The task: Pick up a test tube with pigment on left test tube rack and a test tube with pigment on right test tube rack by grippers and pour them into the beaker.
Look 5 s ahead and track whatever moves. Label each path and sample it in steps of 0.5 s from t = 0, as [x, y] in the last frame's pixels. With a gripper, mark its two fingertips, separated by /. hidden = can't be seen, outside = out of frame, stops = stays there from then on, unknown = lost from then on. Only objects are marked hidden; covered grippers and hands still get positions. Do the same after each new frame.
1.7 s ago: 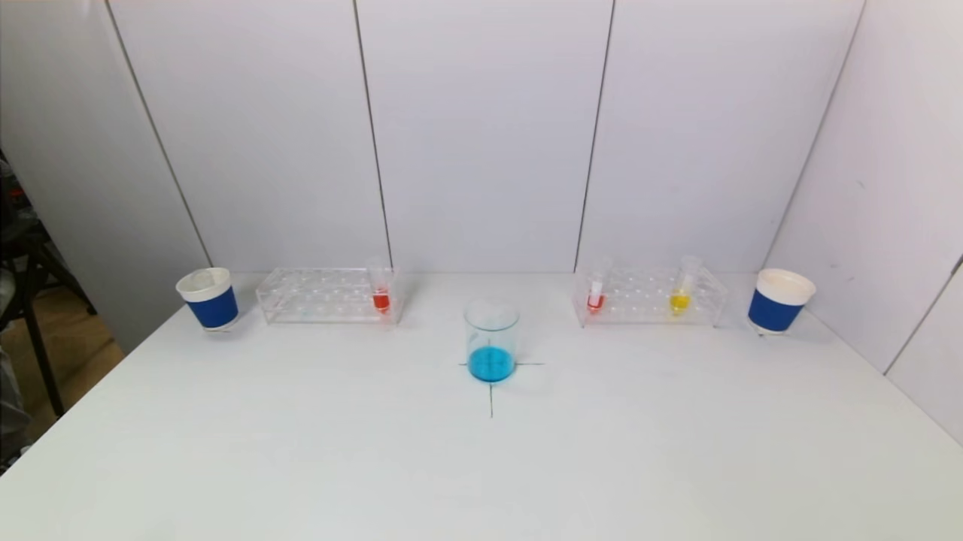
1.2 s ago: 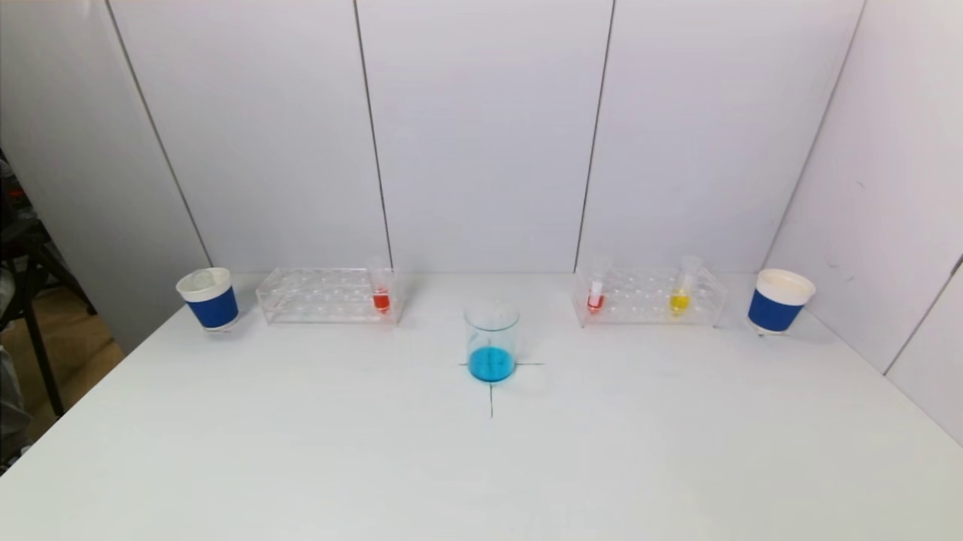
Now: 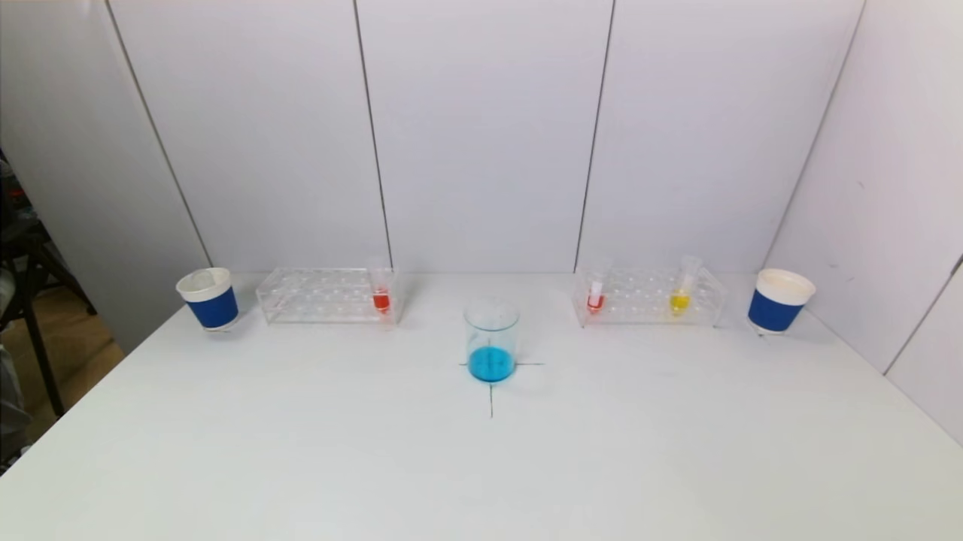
robot's right gripper: outside outside outside outside [927, 206]/outside [748, 219]/[828, 217] [696, 245]/[762, 247] [682, 263]/[744, 265] [677, 269]/[738, 272] [671, 270]/[730, 274] [669, 272]/[728, 275]

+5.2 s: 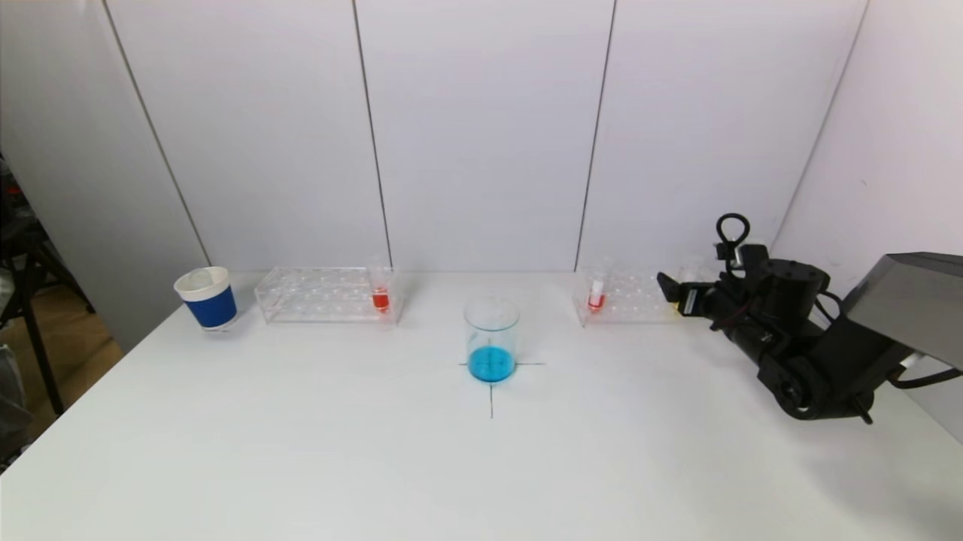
test tube with yellow pigment: [685, 287] [685, 287] [685, 287] [685, 287] [685, 287] [685, 287] [685, 287] [685, 288] [685, 288] [687, 284] [702, 259]
robot's right gripper: [668, 270]/[727, 273] [665, 264]/[722, 267] [663, 260]/[719, 264] [661, 261]/[716, 264] [659, 264]/[714, 268] [659, 265]/[713, 268] [665, 266]/[705, 268] [673, 268]/[690, 269] [673, 268]/[690, 269] [677, 262]/[693, 263] [691, 240]/[709, 240]

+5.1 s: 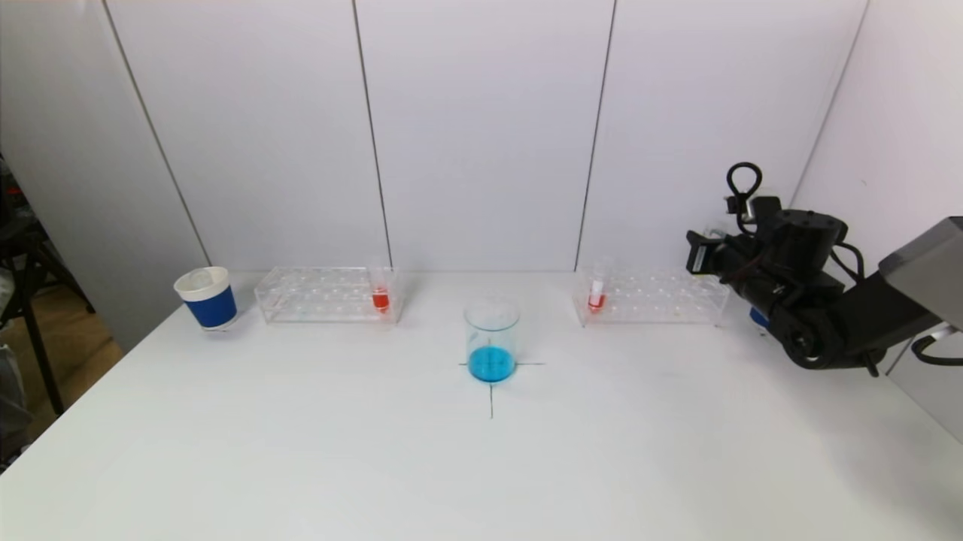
test tube with yellow pigment: [706, 252] [734, 181] [730, 108] [667, 101] [573, 165] [538, 208] [524, 243] [521, 251] [520, 255] stops
robot's right gripper: [696, 230]/[714, 230] [722, 160]/[742, 161] [727, 82]/[750, 82] [629, 78]/[651, 74] [536, 146]/[551, 132] [507, 219]/[515, 200] [497, 244]/[501, 225] [488, 263]/[490, 243] [490, 266]/[490, 247] [490, 256]/[490, 238] [493, 254]/[492, 237]

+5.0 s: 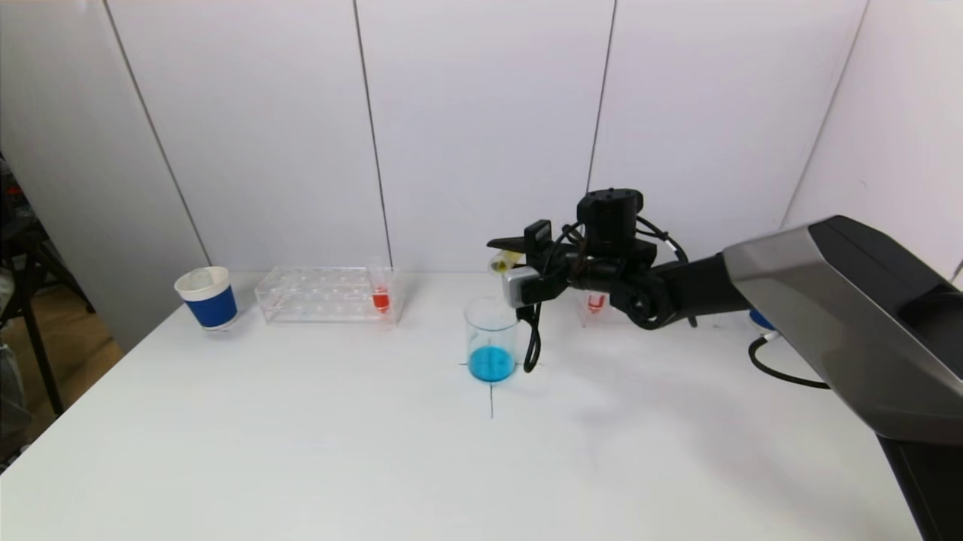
test tube with yellow pigment: [516, 257] [514, 254] [513, 250] [512, 246] [512, 240] [512, 241] [512, 247] [515, 244] [542, 220] [623, 186] [703, 153]
robot's right gripper: [493, 254]/[492, 237] [494, 252]/[492, 235] [494, 248]/[491, 232] [496, 244]/[492, 229] [496, 237]/[492, 223] [498, 233]/[493, 219] [496, 247]/[492, 231] [492, 243]/[493, 225] [500, 216]/[509, 199] [524, 179]/[541, 171] [638, 128]/[656, 125]

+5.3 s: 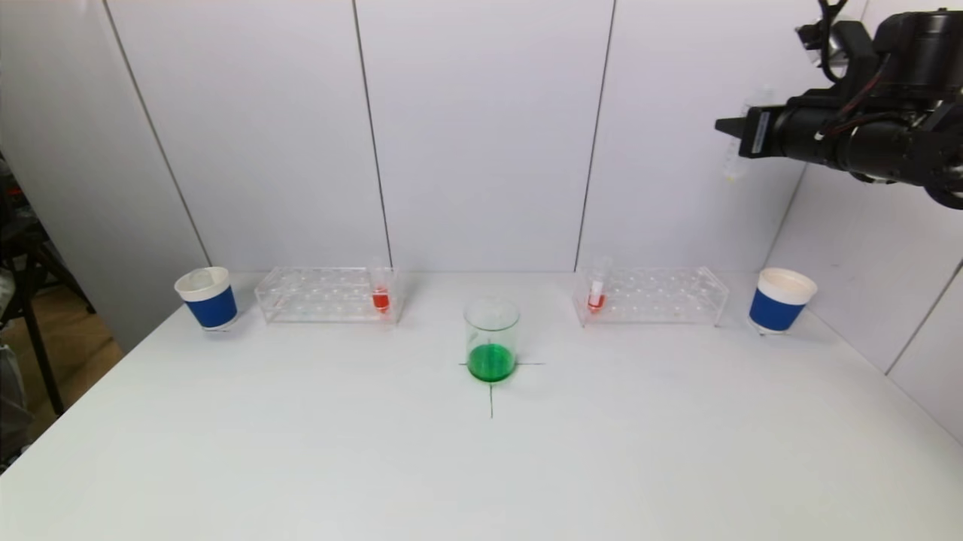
test tube with yellow pigment: [746, 135] [868, 153] [871, 197] [844, 214] [821, 232] [803, 246] [788, 261] [788, 270] [788, 275] [788, 275] [781, 288]
robot's right gripper: [717, 115]/[737, 114] [847, 133]/[868, 134] [849, 177]/[869, 179] [823, 197]/[842, 199] [801, 215]/[819, 216] [780, 224]/[797, 225] [770, 241]/[786, 242] [771, 251]/[788, 253] [773, 254]/[790, 256] [773, 254]/[789, 255] [767, 254]/[797, 256]

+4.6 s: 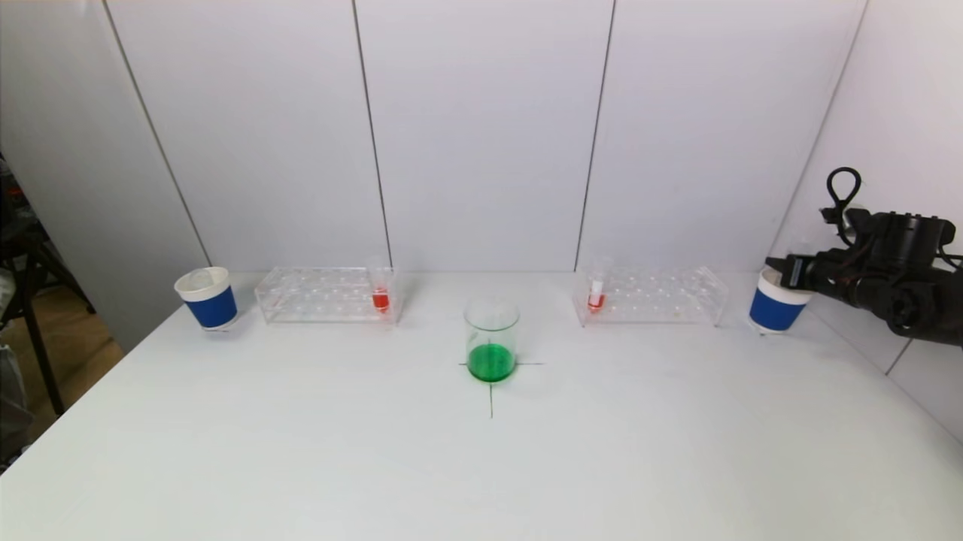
test tube with yellow pigment: [788, 275] [779, 290] stops
robot's right gripper: [773, 255]/[790, 256] [763, 253]/[802, 256] [763, 240]/[820, 244] [767, 195]/[840, 196] [830, 234]/[936, 236] [957, 322]/outside outside outside outside outside outside

